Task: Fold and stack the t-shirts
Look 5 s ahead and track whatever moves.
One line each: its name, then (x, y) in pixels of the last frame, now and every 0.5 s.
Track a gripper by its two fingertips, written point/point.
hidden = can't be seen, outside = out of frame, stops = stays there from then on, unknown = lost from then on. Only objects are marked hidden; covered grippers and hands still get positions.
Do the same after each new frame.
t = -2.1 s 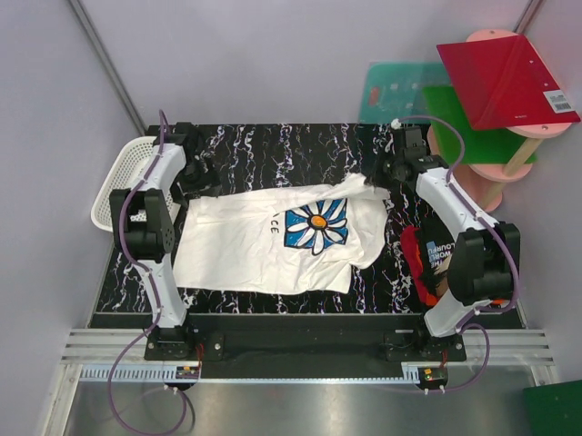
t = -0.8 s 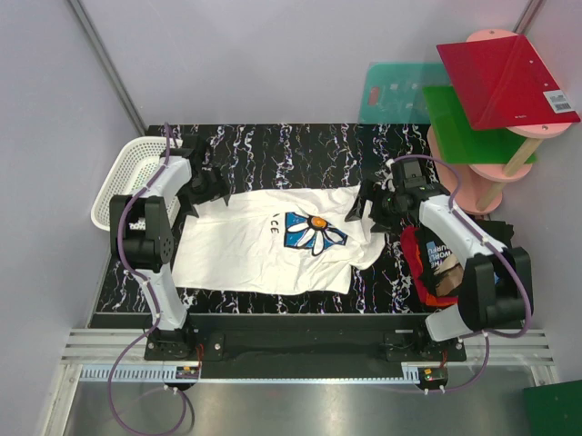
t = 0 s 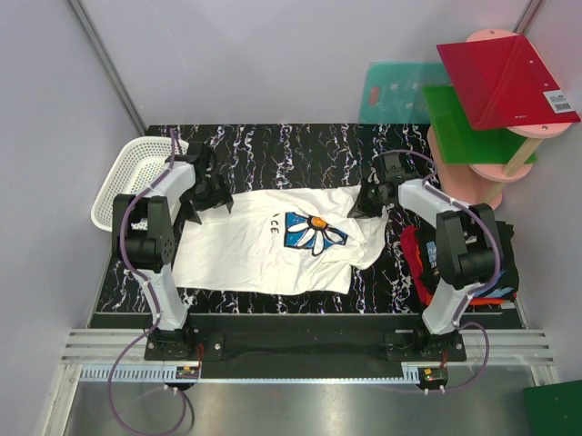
white t-shirt with daisy print: (279, 240) (280, 240) (280, 241) (280, 241) (281, 237) (283, 233) (283, 233) (283, 233) (283, 231) (291, 220) (305, 211)
robot's left gripper: (202, 223)/(228, 212) (203, 226)/(229, 215) (230, 219)/(230, 219) (240, 227)/(240, 227) (237, 219)/(237, 219) (234, 219)/(234, 219) (230, 228)/(230, 228) (239, 232)/(239, 232) (246, 232)/(246, 232) (248, 223)/(248, 223) (233, 221)/(256, 217)
robot's right gripper: (350, 216)/(350, 216) (348, 241)/(361, 245) (359, 238)/(360, 238) (343, 198)/(343, 198) (339, 201)/(339, 201) (342, 175)/(342, 175) (363, 167)/(363, 167) (345, 184)/(345, 184) (337, 187)/(337, 187) (339, 174)/(339, 174) (359, 174)/(359, 174)

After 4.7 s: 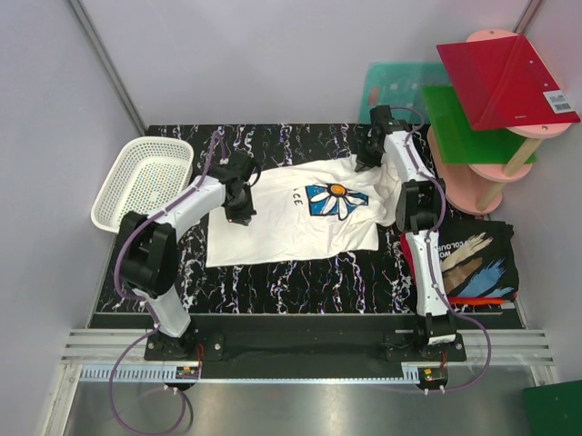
white t-shirt with daisy print: (305, 211) (305, 211) (305, 211) (305, 211) (305, 211) (305, 211) (301, 214) (295, 219) (290, 223) (285, 225) (284, 229)
robot's left gripper: (247, 223)/(247, 223) (223, 207)/(249, 202) (220, 191)/(236, 185) (232, 189)/(235, 187) (221, 189)/(238, 182) (222, 188)/(232, 184) (227, 186)/(227, 186) (220, 198)/(220, 198) (207, 222)/(207, 222) (186, 185)/(186, 185) (184, 198)/(184, 198)
robot's right gripper: (356, 170)/(356, 170) (354, 171)/(354, 171) (349, 181)/(349, 181) (345, 185)/(345, 185) (344, 190)/(344, 190) (341, 194)/(341, 194) (338, 198)/(338, 198) (338, 202)/(338, 202) (336, 205)/(336, 205) (340, 212)/(340, 212) (355, 215)/(355, 215)

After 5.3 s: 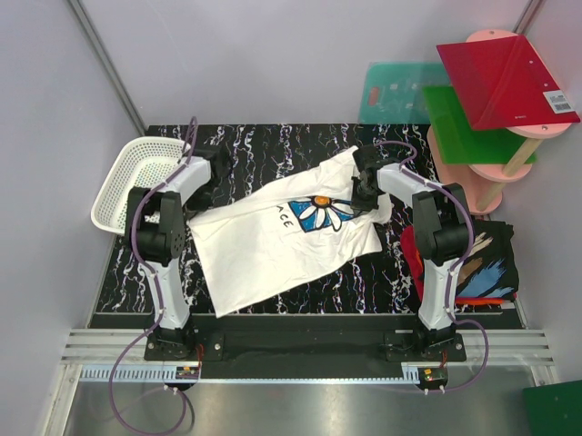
robot's left gripper: (187, 218)/(187, 218) (209, 226)/(209, 226) (195, 239)/(226, 232) (196, 243)/(212, 234) (204, 243)/(217, 237) (208, 235)/(208, 235) (191, 216)/(195, 214) (186, 226)/(193, 224) (194, 231)/(194, 231) (191, 228)/(193, 227) (196, 227)/(199, 226)

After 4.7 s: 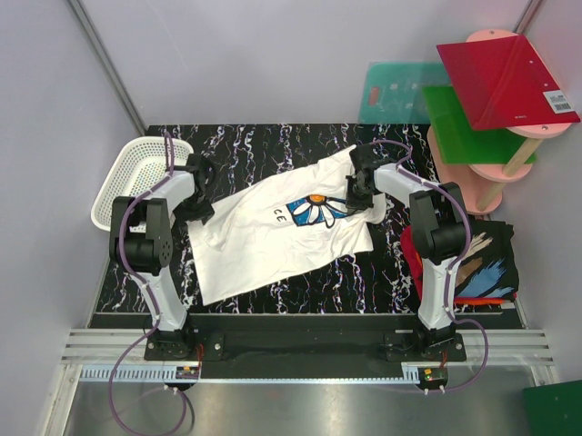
robot's left gripper: (186, 230)/(202, 223) (198, 226)/(198, 226) (188, 218)/(188, 218) (186, 207)/(186, 207) (179, 205)/(194, 199) (182, 192)/(210, 179) (246, 225)/(246, 225) (238, 225)/(238, 225) (230, 216)/(230, 216) stops
robot's right gripper: (350, 214)/(350, 214) (350, 214)/(350, 214) (351, 214)/(351, 214) (355, 213)/(355, 213) (356, 212)/(356, 212) (363, 212)/(363, 212) (367, 212)/(367, 212) (371, 219)/(371, 219) (359, 249)/(359, 249) (350, 256)/(350, 256) (358, 284)/(358, 284)

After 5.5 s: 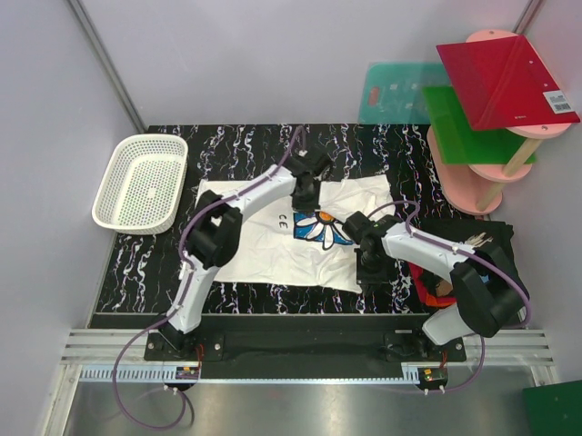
white t-shirt with daisy print: (287, 233) (287, 233) (291, 231) (290, 228) (286, 235) (275, 242) stops
robot's left gripper: (310, 214)/(310, 214) (318, 220)/(318, 220) (322, 218)/(322, 218) (305, 208)/(305, 208) (291, 221)/(309, 218) (284, 210)/(304, 207) (277, 217)/(277, 217) (270, 231)/(270, 231) (267, 235)/(267, 235) (264, 242)/(264, 242) (263, 246)/(263, 246)
robot's right gripper: (366, 293)/(366, 293) (357, 270)/(357, 270) (344, 275)/(344, 275) (340, 294)/(340, 294) (349, 304)/(349, 304) (350, 242)/(350, 242) (336, 202)/(336, 202) (330, 190)/(330, 190) (356, 170)/(356, 170) (351, 166)/(351, 166) (358, 187)/(358, 187)

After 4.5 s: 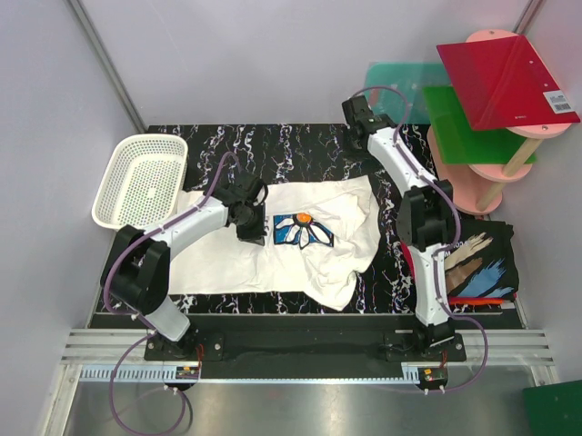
white t-shirt with daisy print: (275, 242) (275, 242) (277, 240) (289, 232) (303, 224) (303, 224) (303, 224) (303, 224) (303, 225) (303, 227) (303, 231)
robot's left gripper: (264, 243)/(264, 243) (263, 246)/(263, 246) (264, 247)/(264, 247) (265, 246)/(265, 246) (261, 249)/(269, 249) (262, 255)/(274, 254) (262, 256)/(273, 255) (262, 256)/(273, 255) (262, 257)/(273, 256) (263, 257)/(273, 256) (262, 251)/(279, 250)
robot's right gripper: (351, 161)/(351, 161) (359, 191)/(359, 191) (354, 195)/(354, 195) (371, 181)/(371, 181) (360, 176)/(383, 177) (363, 185)/(386, 186) (360, 196)/(370, 197) (363, 196)/(365, 196) (362, 203)/(362, 203) (356, 223)/(356, 223) (345, 210)/(358, 212)

